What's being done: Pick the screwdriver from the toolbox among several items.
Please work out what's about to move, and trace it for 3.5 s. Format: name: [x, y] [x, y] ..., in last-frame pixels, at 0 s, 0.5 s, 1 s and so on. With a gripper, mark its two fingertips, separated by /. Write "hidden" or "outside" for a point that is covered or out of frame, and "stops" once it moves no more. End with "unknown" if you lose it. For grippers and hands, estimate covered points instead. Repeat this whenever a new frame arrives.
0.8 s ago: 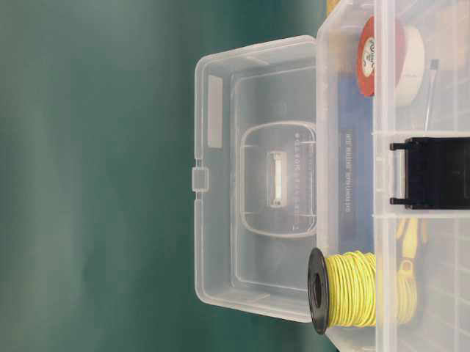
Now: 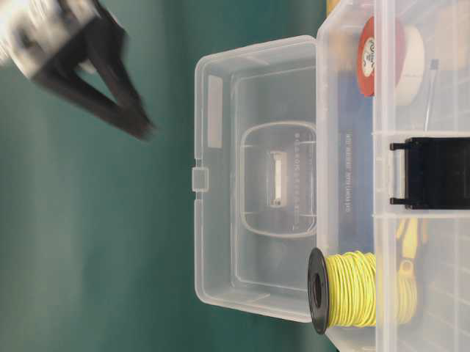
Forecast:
black robot gripper: [154, 129]/[148, 139] [270, 172]/[271, 191] [386, 215]/[394, 243] [408, 224]/[417, 252] [372, 222]/[381, 251] [298, 201]/[307, 230] [213, 132]/[210, 150] outside

